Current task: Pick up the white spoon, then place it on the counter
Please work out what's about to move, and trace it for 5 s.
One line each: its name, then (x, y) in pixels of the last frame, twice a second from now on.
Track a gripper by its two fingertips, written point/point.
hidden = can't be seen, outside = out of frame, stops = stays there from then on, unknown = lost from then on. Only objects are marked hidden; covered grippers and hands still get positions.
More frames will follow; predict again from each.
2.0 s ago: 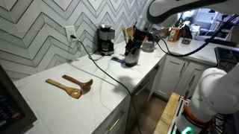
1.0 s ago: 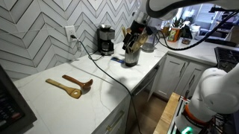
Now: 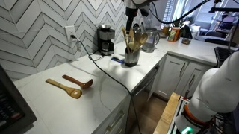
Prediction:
white spoon: (132, 49) (132, 49) (132, 49) (132, 49) (132, 50) (131, 50) (129, 50) (130, 48) (133, 42) (136, 36) (139, 31)
gripper: (130, 27)/(128, 34) (131, 28)/(128, 35) (133, 33)/(129, 39) (134, 37)/(129, 43) (134, 40)/(131, 44) (133, 43)/(132, 45) (132, 43)/(132, 43) (132, 42)/(132, 42) (135, 35)/(135, 36) (139, 28)/(138, 28) (141, 23)/(140, 24)

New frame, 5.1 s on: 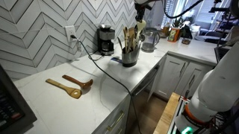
white spoon: (139, 30) (145, 28) (151, 30) (150, 33) (151, 37) (155, 45) (153, 52) (148, 57) (146, 60) stops
gripper: (141, 22)/(141, 22) (147, 19)/(147, 20) (153, 23)/(153, 24) (152, 28)/(152, 28) (151, 31)/(151, 31) (155, 40)/(155, 40) (153, 49)/(153, 49) (150, 54)/(150, 54) (149, 56)/(149, 56) (149, 56)/(147, 56) (154, 50)/(151, 51)

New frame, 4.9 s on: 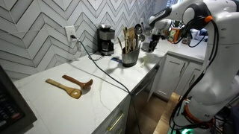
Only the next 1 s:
gripper: (153, 51)/(150, 52) (161, 43)/(159, 44) (165, 36)/(163, 38)

